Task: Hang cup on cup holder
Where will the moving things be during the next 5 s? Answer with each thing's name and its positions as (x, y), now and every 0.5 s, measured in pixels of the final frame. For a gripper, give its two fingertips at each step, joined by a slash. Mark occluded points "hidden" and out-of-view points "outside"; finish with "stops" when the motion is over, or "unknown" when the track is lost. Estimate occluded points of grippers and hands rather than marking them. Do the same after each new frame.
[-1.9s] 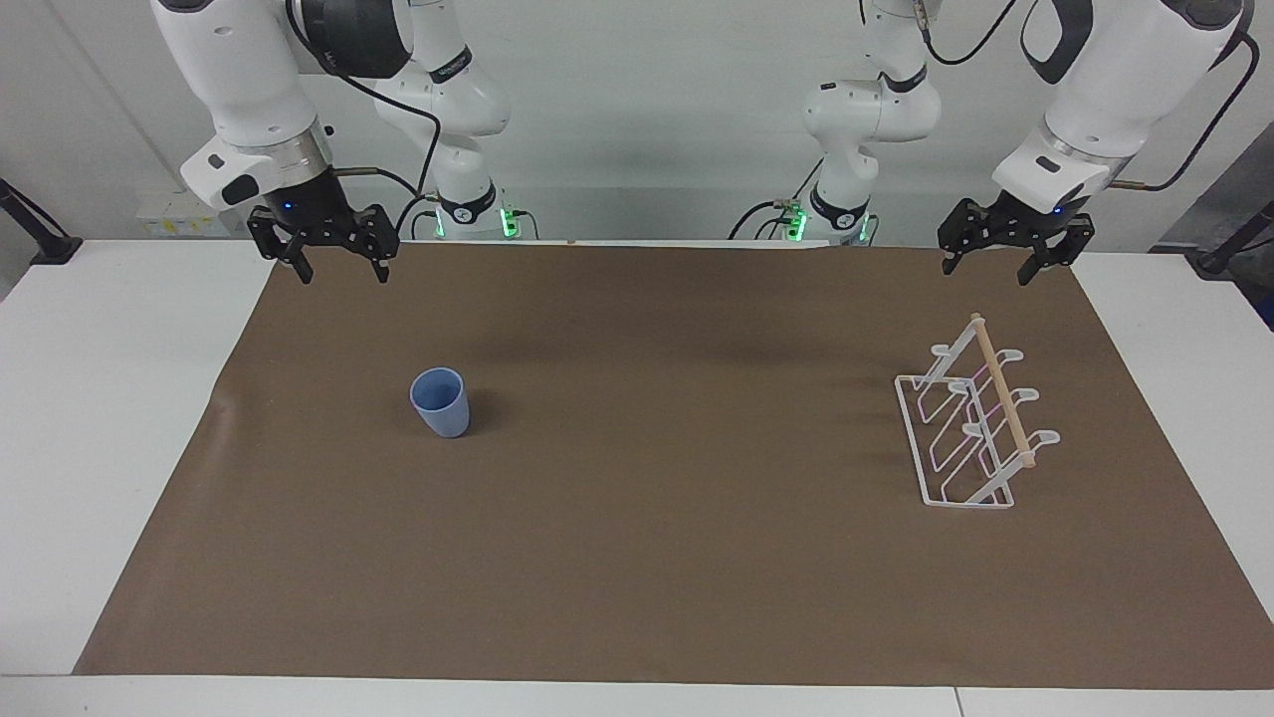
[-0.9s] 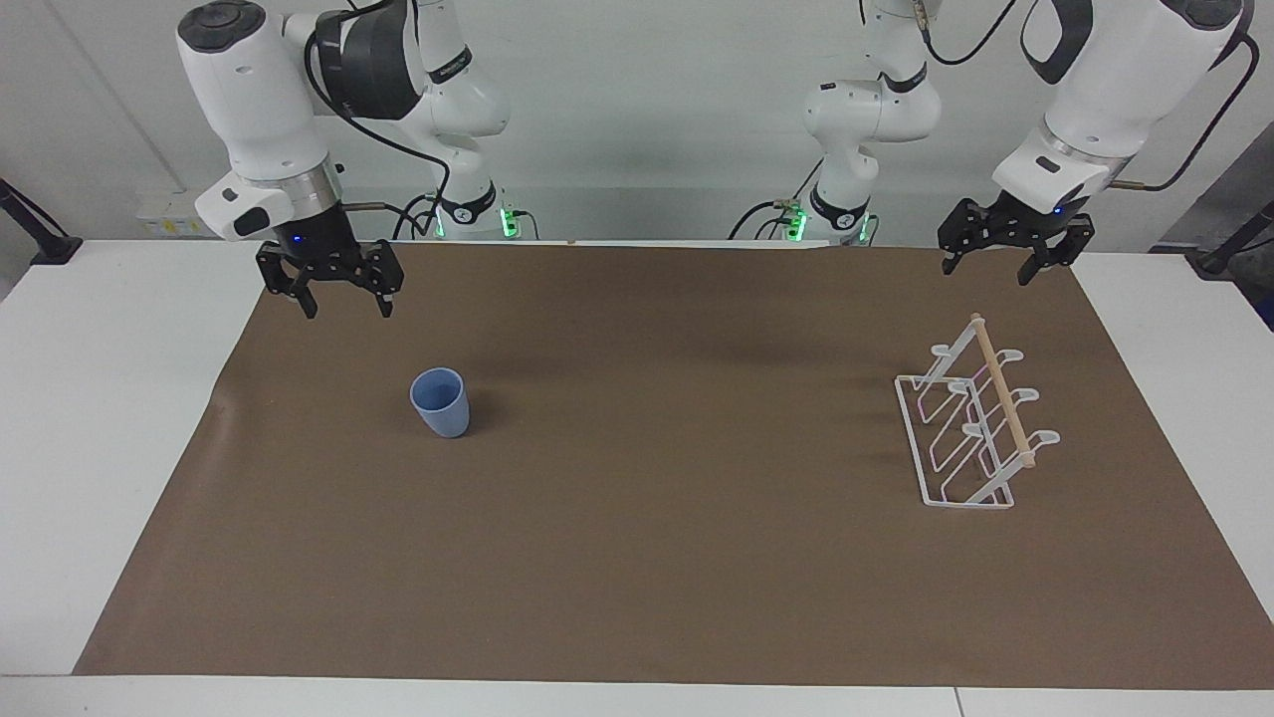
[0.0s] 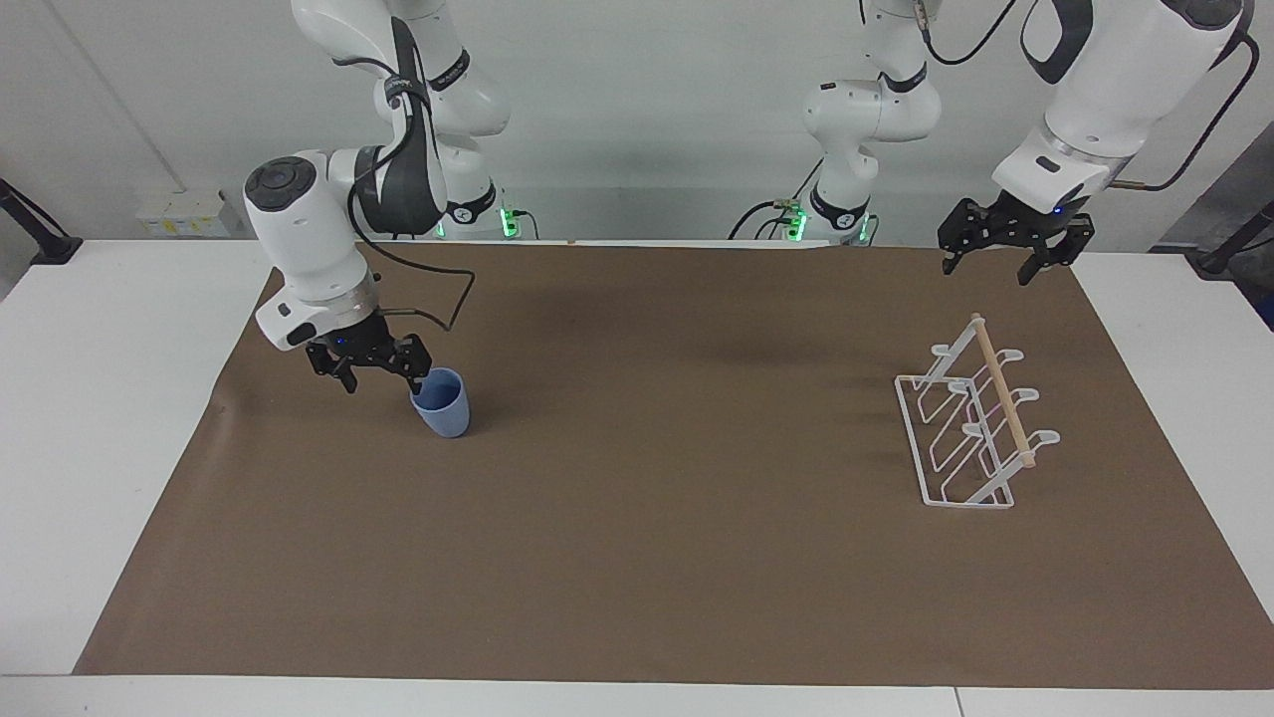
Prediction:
blue plastic cup: (440, 402) (440, 402) (440, 402) (440, 402) (440, 402) (440, 402) (448, 402) (448, 406) (434, 404) (418, 388) (398, 351)
robot's left gripper: (951, 269)/(1022, 277) (951, 269)/(1022, 277) (951, 269)/(1022, 277) (951, 269)/(1022, 277) (951, 269)/(1022, 277) (951, 269)/(1022, 277) (951, 269)/(1022, 277) (951, 269)/(1022, 277) (942, 261)/(1011, 270) (931, 253)/(1001, 264) (908, 242)/(976, 257)
robot's right gripper: (355, 388)/(415, 389) (371, 404)/(429, 405) (378, 409)/(435, 410) (378, 407)/(435, 409) (382, 404)/(437, 406) (398, 407)/(432, 409) (424, 409)/(433, 409) (426, 409)/(429, 409) (413, 408)/(416, 408) (394, 392)/(398, 392) (371, 352)/(374, 352)

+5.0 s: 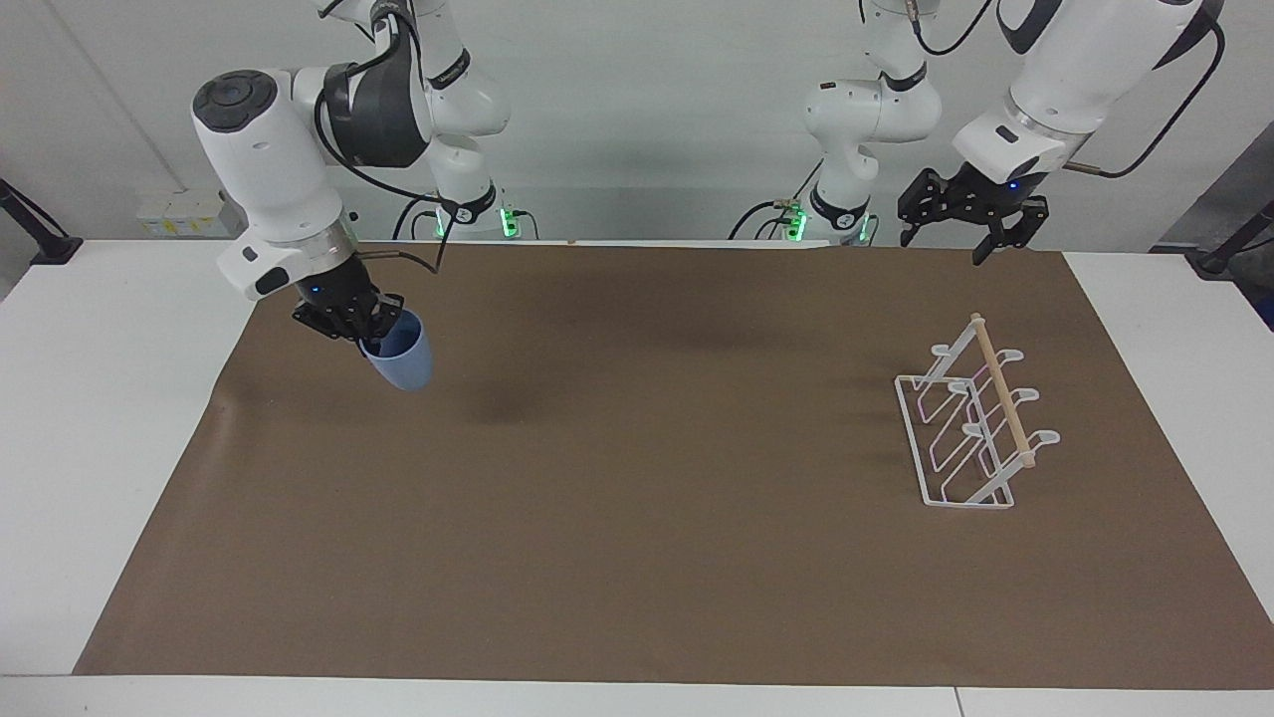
blue plastic cup: (398, 351) (392, 317) (467, 294) (537, 271) (597, 250) (645, 235) (669, 219) (683, 209) stops
robot's left gripper: (908, 242)/(976, 257) (884, 243)/(943, 279) (886, 239)/(931, 286) (856, 237)/(894, 286) (803, 235)/(836, 285) (759, 228)/(787, 277) (720, 215)/(744, 262) (696, 213)/(721, 259) (684, 206)/(710, 253) (681, 203)/(707, 251) (679, 207)/(698, 244)
robot's right gripper: (371, 352)/(374, 352) (364, 319)/(368, 319) (429, 303)/(433, 303) (516, 283)/(519, 281) (580, 258)/(583, 257) (624, 250)/(627, 248) (646, 237)/(649, 235) (660, 226)/(663, 224) stops

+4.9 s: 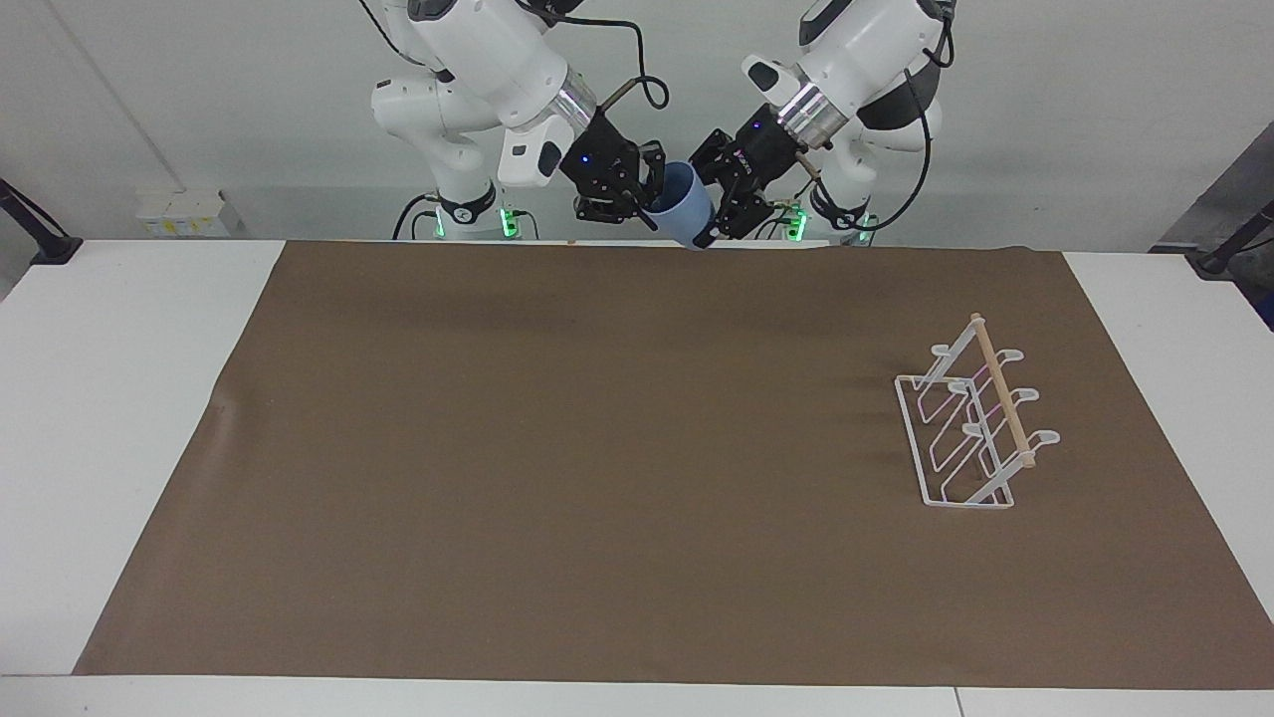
blue plastic cup: (679, 203) (677, 203) (679, 203) (754, 228) (831, 252) (922, 268) (994, 259) (1009, 268) (981, 335) (996, 372) (1001, 380)
robot's left gripper: (679, 207)/(698, 244) (679, 206)/(698, 243) (681, 204)/(700, 242) (723, 222)/(741, 260) (832, 246)/(859, 278) (925, 253)/(959, 281) (1008, 232)/(1049, 259) (1018, 245)/(1052, 275) (1000, 315)/(1014, 351) (1020, 354)/(1024, 390) (1027, 360)/(1031, 394)
robot's right gripper: (656, 225)/(659, 223) (654, 226)/(664, 219) (630, 234)/(681, 198) (627, 234)/(682, 195) (622, 238)/(678, 199) (617, 259)/(676, 219) (557, 296)/(622, 265) (496, 313)/(566, 293) (452, 314)/(522, 301) (423, 305)/(494, 297) (383, 284)/(454, 279)

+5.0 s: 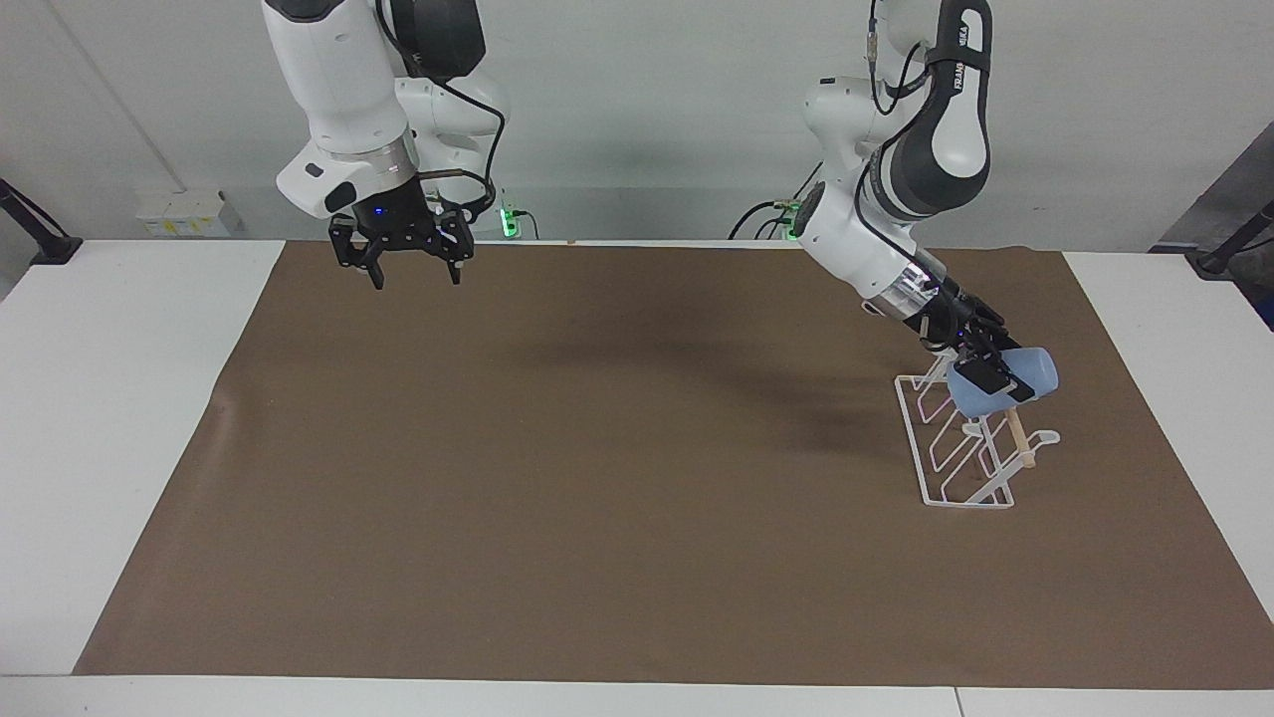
blue plastic cup: (1001, 380) (1001, 388) (1019, 406) (1011, 408) (977, 435) (954, 452) stops
robot's left gripper: (1027, 360)/(1031, 394) (1028, 369)/(1031, 401) (1046, 387)/(1046, 419) (1040, 391)/(1039, 423) (1039, 388)/(1037, 424) (1037, 384)/(1036, 424) (1024, 372)/(1050, 409) (992, 340)/(1048, 373) (987, 328)/(1052, 357) (974, 296)/(1044, 317) (985, 266)/(1060, 281)
robot's right gripper: (383, 284)/(454, 279) (321, 270)/(392, 270) (318, 266)/(388, 267) stops

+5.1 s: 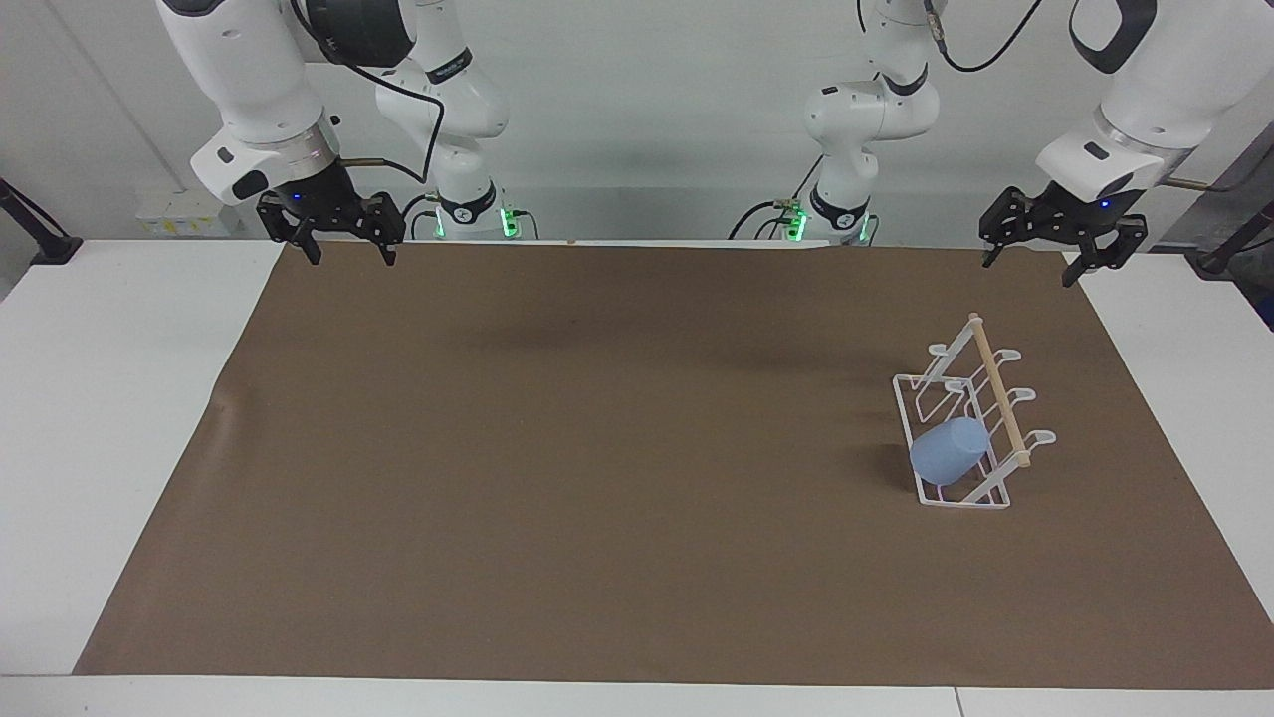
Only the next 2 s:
robot's left gripper: (992, 261)/(1067, 278) (1013, 256)/(1094, 271) (988, 248)/(1064, 263) (971, 242)/(1044, 250) (973, 242)/(1046, 248)

